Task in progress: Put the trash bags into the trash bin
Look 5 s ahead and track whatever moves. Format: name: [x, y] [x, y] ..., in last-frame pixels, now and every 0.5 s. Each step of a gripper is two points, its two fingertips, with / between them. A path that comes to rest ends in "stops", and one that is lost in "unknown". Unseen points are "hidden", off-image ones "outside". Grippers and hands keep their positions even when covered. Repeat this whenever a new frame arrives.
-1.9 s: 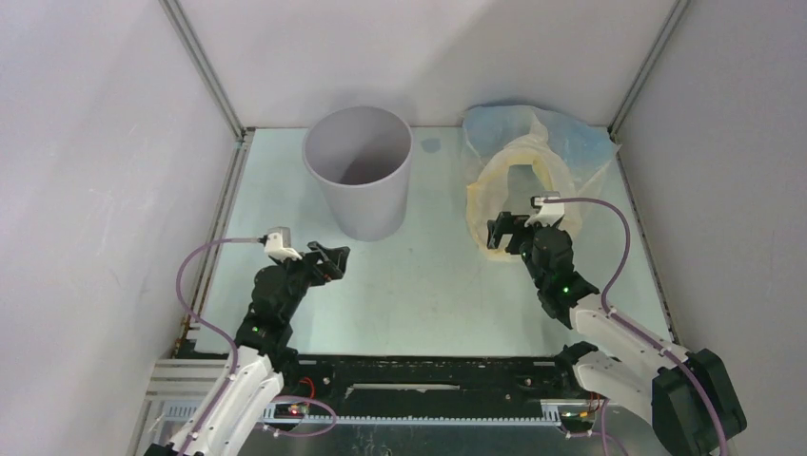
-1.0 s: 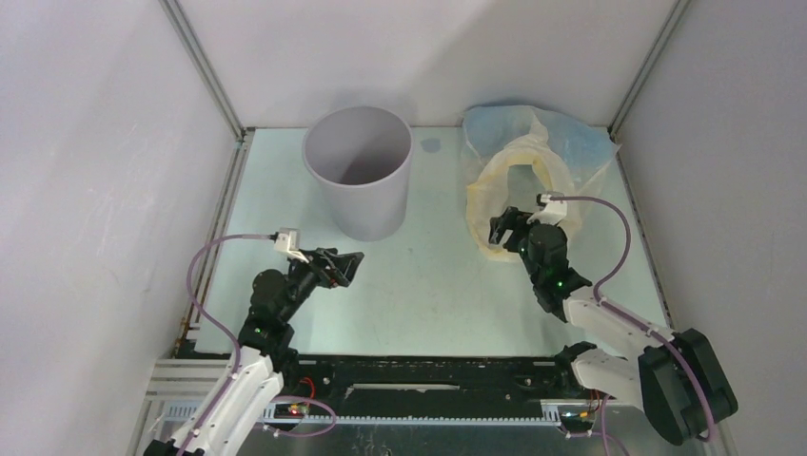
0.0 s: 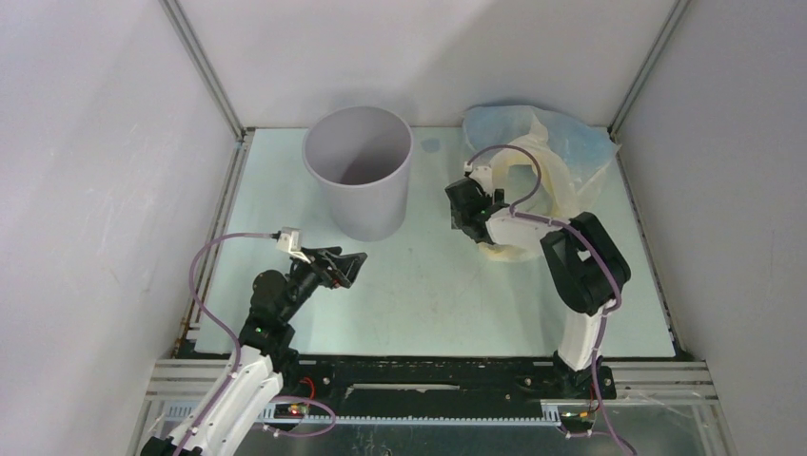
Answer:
clear plastic bag with yellow rim: [532, 174] [531, 176] [505, 207] [499, 218] [499, 218] [499, 218] [499, 219] [501, 219] [506, 225] [502, 231] [501, 231]
blue trash bag: [502, 134] [499, 135] [465, 167] [464, 168] [464, 168] [464, 168] [464, 168] [475, 171] [493, 178] [502, 180] [505, 181]
robot's left gripper: [341, 249]/[364, 253] [341, 248]/[364, 253] [350, 254]/[373, 260] [377, 259]/[401, 274] [422, 228]/[451, 247] [461, 213]/[461, 213] [463, 214]/[463, 214] [473, 213]/[473, 213] [478, 208]/[478, 208] [473, 220]/[473, 220] [466, 220]/[466, 220]
robot's right gripper: [467, 217]/[494, 217] [468, 232]/[468, 232] [425, 273]/[439, 264] [461, 246]/[495, 241] [496, 231]/[528, 237] [492, 258]/[515, 257] [476, 253]/[476, 253] [476, 245]/[476, 245] [461, 253]/[461, 253] [464, 234]/[464, 234] [473, 190]/[491, 194]

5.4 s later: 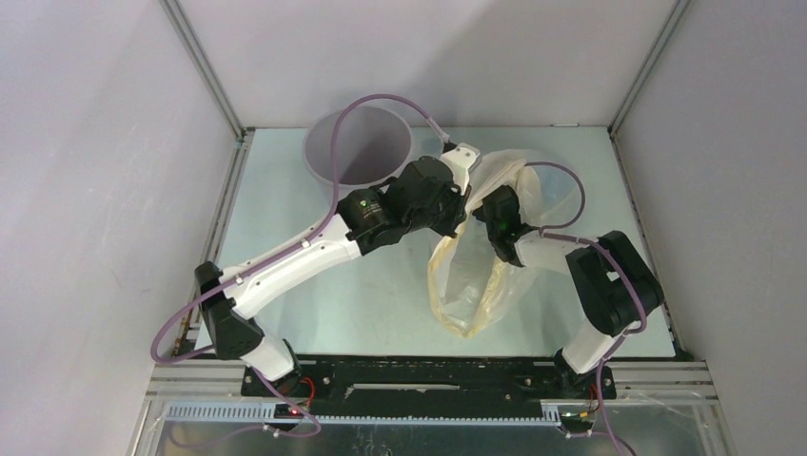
clear plastic bag with yellow rim: [499, 231] [498, 227] [500, 230] [500, 236] [501, 235] [502, 232] [504, 230] [505, 229] [505, 228] [502, 219] [502, 204]
blue trash bag: [507, 183] [507, 183] [497, 200] [483, 230] [462, 253] [440, 273] [419, 294] [415, 348] stops
robot's left gripper: [465, 216]/[465, 216] [464, 217]/[464, 217] [459, 213]/[459, 213] [458, 212]/[458, 212] [458, 215]/[458, 215] [459, 222]/[459, 222] [478, 189]/[478, 189] [479, 188]/[479, 188] [482, 187]/[483, 187] [430, 215]/[458, 230] [372, 273]/[402, 287]
robot's right gripper: [472, 193]/[495, 202] [482, 195]/[492, 199] [467, 220]/[467, 220] [450, 253]/[450, 253] [484, 230]/[484, 230] [485, 227]/[485, 227] [424, 262]/[428, 257] [457, 255]/[487, 246] [460, 252]/[465, 251] [469, 235]/[469, 235] [473, 216]/[487, 218]

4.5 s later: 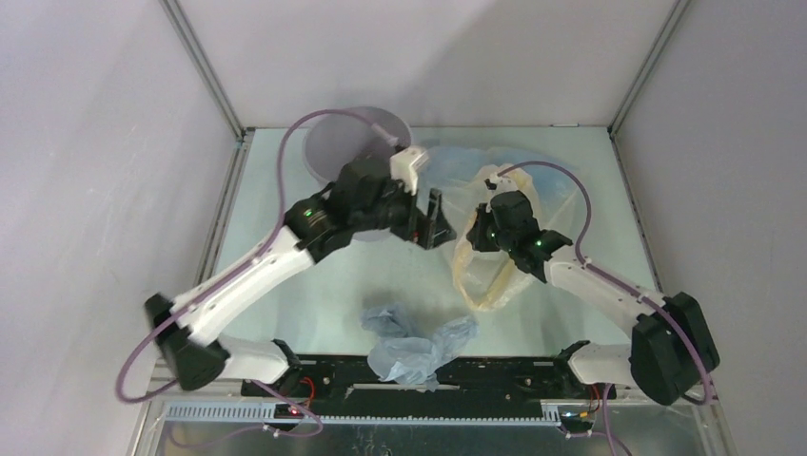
clear plastic bag with yellow rim: [502, 218] [502, 203] [501, 203] [510, 183] [518, 173] stops
blue trash bag: [415, 348] [415, 348] [415, 348] [415, 348] [415, 348] [415, 348] [413, 348] [412, 347] [416, 342] [416, 337] [411, 282]
robot's left gripper: [426, 218]/[455, 232] [370, 275]/[401, 289] [360, 299]/[388, 312] [360, 309]/[389, 317] [364, 313]/[384, 314] [367, 315]/[383, 314] [366, 314]/[383, 313] [362, 312]/[380, 309] [363, 316]/[382, 311] [377, 315]/[386, 311] [358, 290]/[358, 290]
robot's right gripper: [469, 235]/[469, 235] [471, 214]/[489, 217] [453, 226]/[486, 221] [466, 201]/[498, 200] [480, 182]/[514, 183] [431, 254]/[457, 235] [406, 360]/[413, 319] [400, 360]/[401, 353] [430, 336]/[430, 336] [436, 333]/[436, 333] [468, 283]/[468, 283]

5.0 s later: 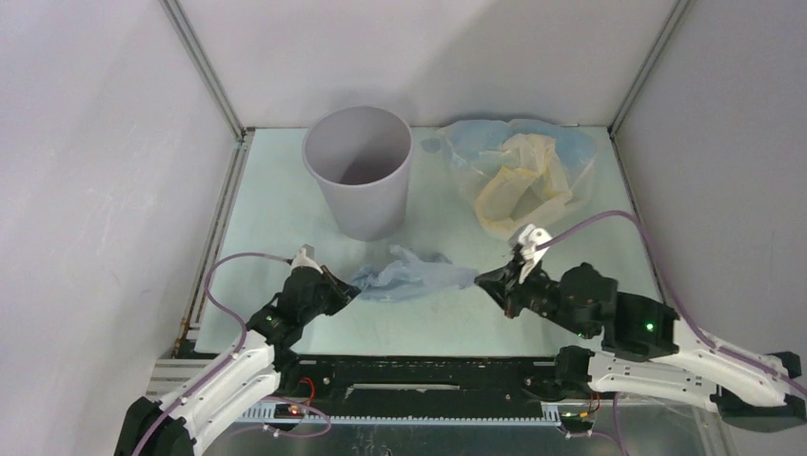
blue trash bag: [411, 277] [418, 281] [432, 313] [436, 319] [436, 324] [439, 315] [439, 304] [445, 304] [446, 306] stops
robot's left gripper: [357, 289]/[357, 289] [354, 282]/[354, 282] [364, 282]/[364, 282] [369, 299]/[369, 299] [370, 300]/[370, 300] [369, 302]/[369, 302] [366, 295]/[366, 295] [362, 296]/[362, 296] [351, 283]/[367, 279] [369, 256]/[386, 257] [393, 261]/[411, 266]
robot's right gripper: [472, 278]/[472, 278] [470, 280]/[472, 277] [450, 297]/[473, 271] [444, 276]/[470, 271] [430, 293]/[456, 289] [455, 273]/[456, 272] [494, 266]/[494, 266] [520, 266]/[521, 266] [505, 260]/[505, 260] [489, 261]/[489, 261] [486, 263]/[486, 263]

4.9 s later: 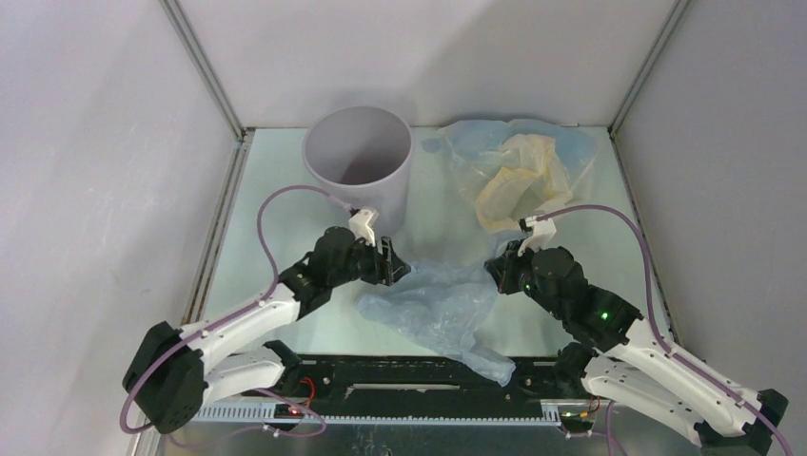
blue trash bag: [440, 309] [440, 310] [439, 296] [415, 298] [414, 303] [421, 305] [426, 306] [429, 296] [435, 288] [450, 280] [458, 274]
robot's left gripper: [392, 263]/[409, 267] [407, 266]/[407, 266] [379, 243]/[379, 243] [370, 249]/[370, 249] [375, 253]/[375, 253] [396, 248]/[396, 248] [406, 249]/[406, 249] [375, 245]/[393, 255] [367, 261]/[379, 263] [366, 275]/[366, 275] [366, 273]/[378, 274]
robot's right gripper: [487, 262]/[487, 262] [487, 263]/[487, 263] [512, 259]/[517, 259] [490, 269]/[518, 267] [448, 300]/[468, 285] [415, 276]/[425, 250] [408, 263]/[412, 248] [422, 242]/[422, 242] [429, 233]/[429, 233] [476, 205]/[476, 205] [473, 206]/[474, 205]

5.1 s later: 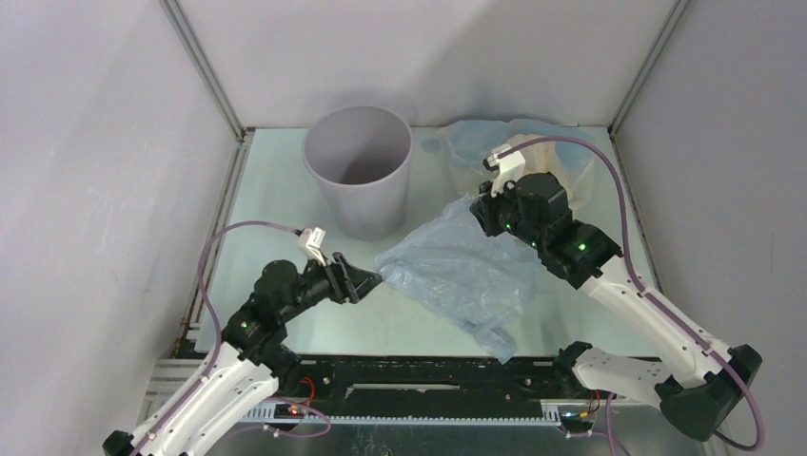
blue trash bag: [460, 272] [457, 274] [454, 273] [450, 267] [427, 265] [421, 266] [422, 262] stops
robot's left gripper: [366, 273]/[382, 276] [365, 261]/[381, 269] [382, 274]/[385, 275] [376, 279]/[376, 279] [357, 281]/[357, 281] [356, 275]/[356, 275] [358, 256]/[364, 254] [357, 265]/[382, 262] [410, 319]/[433, 324] [436, 326]/[459, 328] [419, 310]/[419, 310]
robot's right gripper: [471, 207]/[472, 206] [469, 208]/[470, 208] [467, 209]/[468, 209] [460, 189]/[479, 181] [480, 230]/[512, 220] [479, 268]/[507, 270] [482, 262]/[506, 273] [491, 266]/[512, 279] [479, 272]/[495, 279] [469, 276]/[486, 282] [479, 270]/[503, 273]

